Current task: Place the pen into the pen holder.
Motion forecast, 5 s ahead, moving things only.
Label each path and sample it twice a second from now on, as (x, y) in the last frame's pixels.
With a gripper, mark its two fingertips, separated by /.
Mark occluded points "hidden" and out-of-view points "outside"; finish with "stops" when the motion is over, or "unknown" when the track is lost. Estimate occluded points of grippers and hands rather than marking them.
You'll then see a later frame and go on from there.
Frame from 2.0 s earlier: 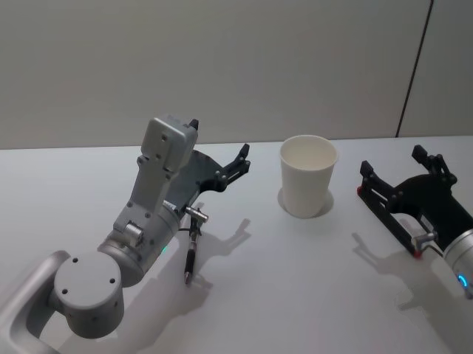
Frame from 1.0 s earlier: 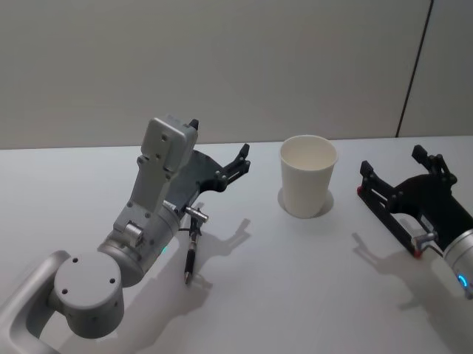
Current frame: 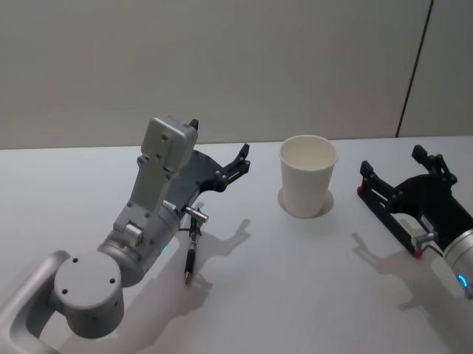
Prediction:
robot's right gripper: (364, 164)/(414, 148) (366, 166)/(415, 148) (378, 172)/(424, 156) (380, 172)/(422, 159) (373, 165)/(412, 154) (360, 176)/(398, 162) (354, 189)/(390, 174) (352, 197)/(388, 182) (351, 202)/(387, 186) (351, 203)/(386, 189) (358, 201)/(377, 193)

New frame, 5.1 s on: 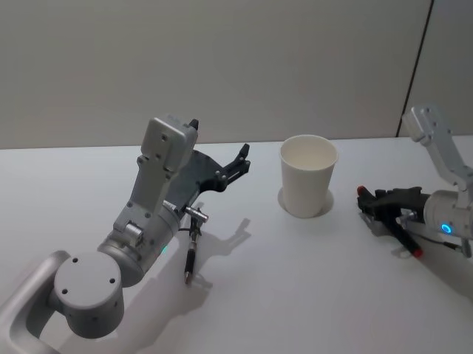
black marker with red ends: (389, 221) (391, 221) (392, 220) (396, 212) (404, 183) (413, 144) (409, 98) (381, 60) (346, 66) (312, 73) (305, 91)
robot's right gripper: (360, 200)/(376, 193) (365, 199)/(372, 196) (365, 199)/(373, 196) (368, 191)/(376, 188) (379, 160)/(387, 157) (392, 116)/(402, 112) (395, 66)/(405, 62) (363, 13)/(374, 9) (310, 13)/(321, 9) (295, 38)/(305, 34) (284, 57)/(294, 53)

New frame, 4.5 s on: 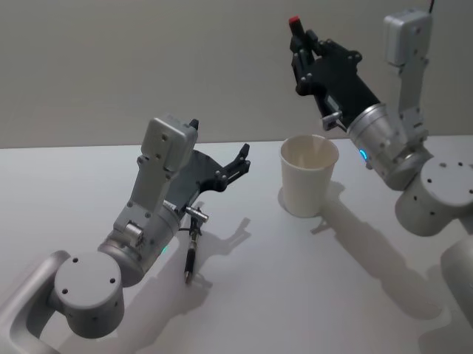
black marker with red ends: (312, 73) (305, 91) (301, 107) (303, 123) (302, 139) (299, 156) stops
robot's right gripper: (295, 38)/(305, 34) (284, 57)/(294, 53) (285, 74)/(294, 71) (288, 91)/(296, 87) (286, 105)/(295, 101) (282, 110)/(300, 103) (273, 115)/(310, 100) (290, 91)/(335, 72) (323, 80)/(370, 60) (341, 105)/(385, 86) (350, 119)/(393, 101)

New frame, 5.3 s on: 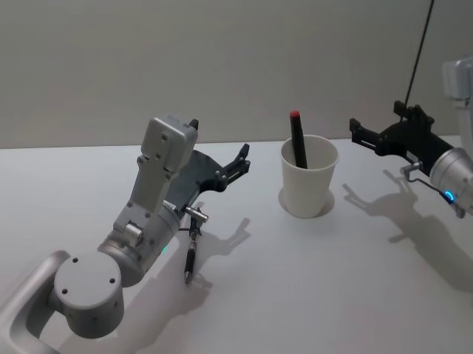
robot's left gripper: (196, 124)/(243, 148) (196, 124)/(243, 148) (196, 124)/(243, 148) (196, 124)/(243, 148) (188, 125)/(236, 147) (192, 134)/(237, 153) (188, 150)/(234, 168) (181, 183)/(227, 200) (180, 216)/(225, 232) (175, 237)/(220, 251) (169, 244)/(214, 259)

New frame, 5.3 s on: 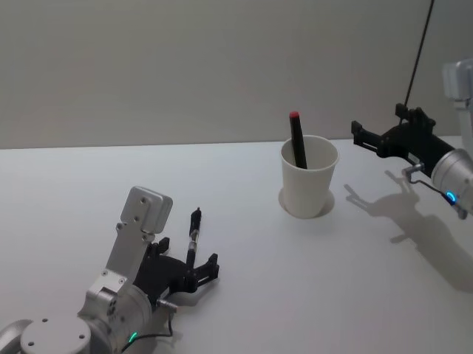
black and silver ballpoint pen: (193, 246) (193, 246) (194, 246) (196, 246) (197, 246) (197, 246) (201, 247) stops
robot's left gripper: (168, 244)/(213, 261) (167, 245)/(212, 263) (172, 246)/(209, 262) (182, 251)/(198, 258) (186, 254)/(190, 256) (187, 255)/(189, 255) (186, 254)/(191, 256) (177, 249)/(203, 260) (168, 245)/(212, 264) (168, 246)/(213, 265) (170, 248)/(214, 267)

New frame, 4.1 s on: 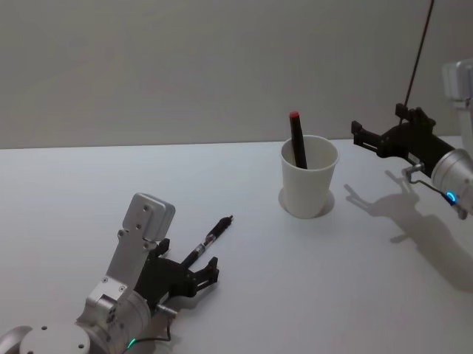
black and silver ballpoint pen: (202, 247) (202, 247) (202, 247) (202, 247) (201, 247) (200, 245) (194, 230) (190, 188) (196, 147) (214, 112) (218, 110)
robot's left gripper: (168, 245)/(212, 264) (169, 247)/(213, 266) (170, 249)/(215, 267) (179, 252)/(208, 263) (188, 258)/(195, 261) (188, 258)/(195, 261) (183, 244)/(189, 247) (176, 207)/(183, 210) (180, 168)/(188, 171) (195, 134)/(203, 138) (207, 130)/(215, 134)
robot's right gripper: (353, 124)/(396, 106) (353, 124)/(396, 106) (353, 124)/(396, 106) (353, 124)/(396, 106) (353, 124)/(396, 106) (353, 124)/(396, 106) (353, 124)/(396, 106) (353, 124)/(396, 106) (350, 118)/(392, 100) (341, 99)/(380, 80) (326, 91)/(357, 74)

